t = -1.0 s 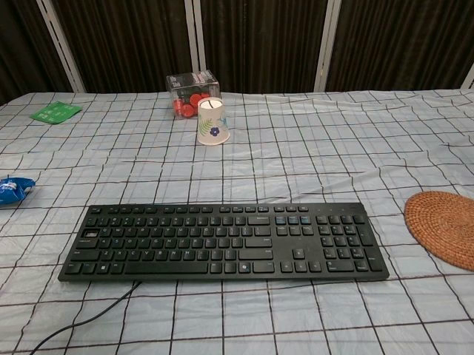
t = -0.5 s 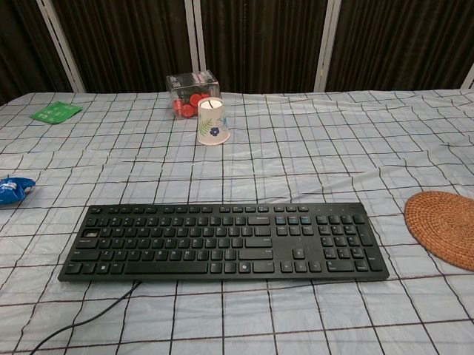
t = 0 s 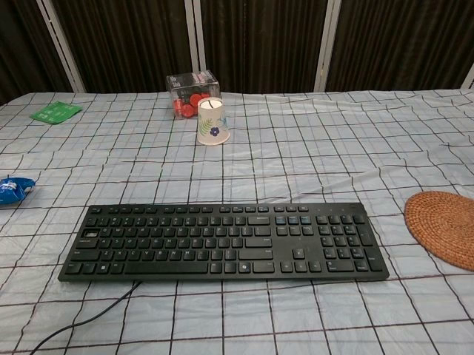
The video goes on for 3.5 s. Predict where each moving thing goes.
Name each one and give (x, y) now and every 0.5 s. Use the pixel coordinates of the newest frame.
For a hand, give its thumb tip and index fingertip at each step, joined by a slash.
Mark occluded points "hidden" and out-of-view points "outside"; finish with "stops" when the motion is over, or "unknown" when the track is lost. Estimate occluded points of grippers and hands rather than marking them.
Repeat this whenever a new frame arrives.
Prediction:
robot hand: outside (473, 172)/(451, 121) (415, 226)/(378, 180) (391, 245)/(359, 204) (387, 252)/(357, 214) (380, 254)/(353, 218) (374, 257)/(350, 220) (374, 257)/(350, 220)

